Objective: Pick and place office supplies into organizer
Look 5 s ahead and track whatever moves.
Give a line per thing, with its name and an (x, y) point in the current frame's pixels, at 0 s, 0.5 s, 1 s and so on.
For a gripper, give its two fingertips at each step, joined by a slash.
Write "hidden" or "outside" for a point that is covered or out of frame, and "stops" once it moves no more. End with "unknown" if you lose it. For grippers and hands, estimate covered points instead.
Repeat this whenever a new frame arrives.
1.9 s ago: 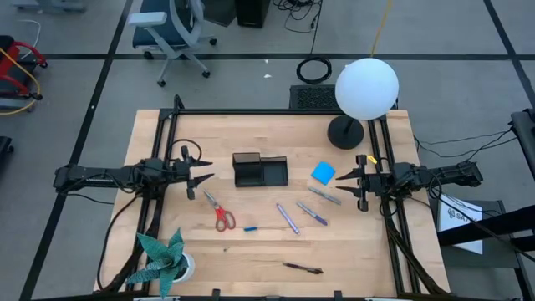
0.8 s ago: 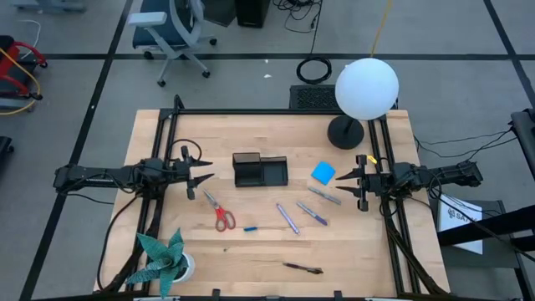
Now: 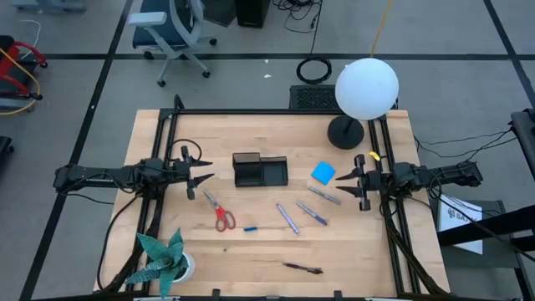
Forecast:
robot's right gripper: (335, 188)/(335, 182) (335, 188)/(335, 182) (341, 174)/(341, 168) (363, 167)/(362, 160) (361, 168)/(359, 162) (361, 161)/(360, 154) (352, 123)/(355, 115) (341, 136)/(344, 130) (342, 171)/(345, 166) (338, 185)/(341, 180) (334, 192)/(336, 187)

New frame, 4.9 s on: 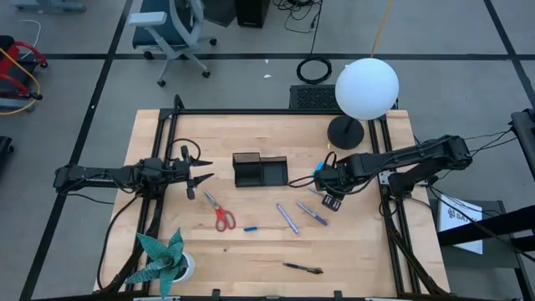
robot's right gripper: (334, 191)/(337, 187) (332, 196)/(334, 192) (325, 198)/(327, 194) (319, 197)/(321, 193) (321, 194)/(323, 190) (322, 195)/(325, 191) (322, 195)/(324, 190) (317, 195)/(319, 190) (312, 197)/(313, 193) (321, 198)/(322, 193) (323, 198)/(324, 194)

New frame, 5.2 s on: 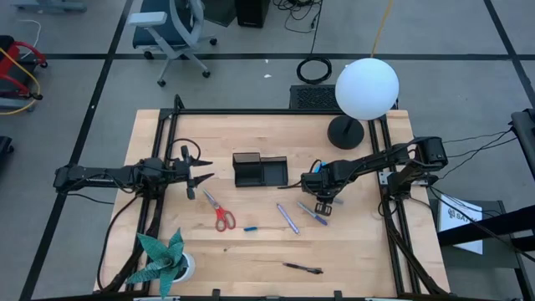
gray pen: (326, 196) (327, 197) (308, 191) (288, 178) (279, 170) (275, 166) stops
robot's left gripper: (213, 165)/(214, 174) (213, 165)/(214, 174) (213, 165)/(214, 174) (213, 165)/(214, 174) (213, 164)/(214, 174) (205, 149)/(207, 159) (213, 149)/(215, 158) (256, 159)/(256, 170) (268, 158)/(268, 170) (274, 159)/(273, 171) (279, 160)/(279, 171)
robot's right gripper: (324, 197)/(324, 195) (324, 199)/(324, 198) (297, 190)/(297, 189) (273, 170)/(273, 169) stops

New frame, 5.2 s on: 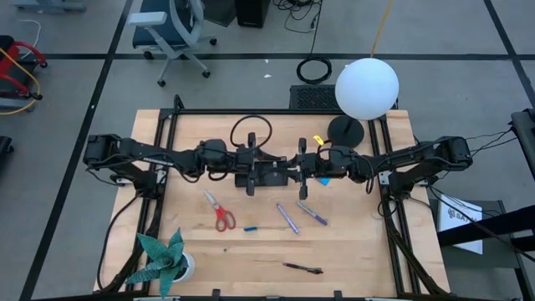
gray pen: (275, 166) (274, 168) (269, 173) (270, 181) (273, 185) (273, 185) (273, 185) (273, 183) (276, 173) (278, 164) (278, 157)
robot's left gripper: (280, 161)/(280, 168) (279, 166)/(279, 168) (274, 168)/(274, 170) (276, 176)/(276, 178) (278, 179)/(278, 181) (279, 179)/(278, 180) (279, 180)/(278, 181) (279, 181)/(278, 183) (279, 179)/(279, 181) (278, 170)/(278, 179) (261, 163)/(261, 178)
robot's right gripper: (274, 168)/(274, 167) (274, 171)/(274, 166) (285, 185)/(284, 179) (282, 177)/(280, 178) (277, 180)/(275, 183) (278, 193)/(277, 197) (274, 186)/(272, 190) (271, 188)/(269, 193) (269, 186)/(268, 188) (272, 183)/(272, 183) (271, 160)/(272, 158)

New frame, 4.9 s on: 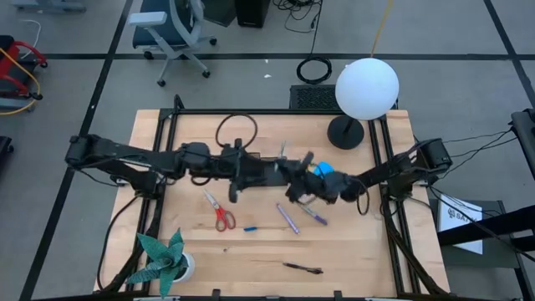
gray pen: (280, 156) (268, 159) (256, 162) (253, 161) (252, 161) (252, 156) hidden hidden hidden hidden hidden
robot's left gripper: (266, 163)/(265, 178) (246, 162)/(246, 178) (242, 155)/(244, 170) (242, 156)/(244, 171) (242, 156)/(244, 171) (242, 156)/(244, 171) (242, 156)/(244, 171) (242, 156)/(244, 171) (242, 162)/(243, 177) stops
robot's right gripper: (274, 162)/(275, 160) (270, 152)/(270, 150) (254, 157)/(254, 155) (251, 157)/(251, 155) (252, 159)/(251, 157) (255, 151)/(255, 149) (259, 147)/(259, 145) (259, 145)/(260, 140) (260, 146)/(260, 141) (272, 156)/(272, 151) (280, 165)/(281, 160)

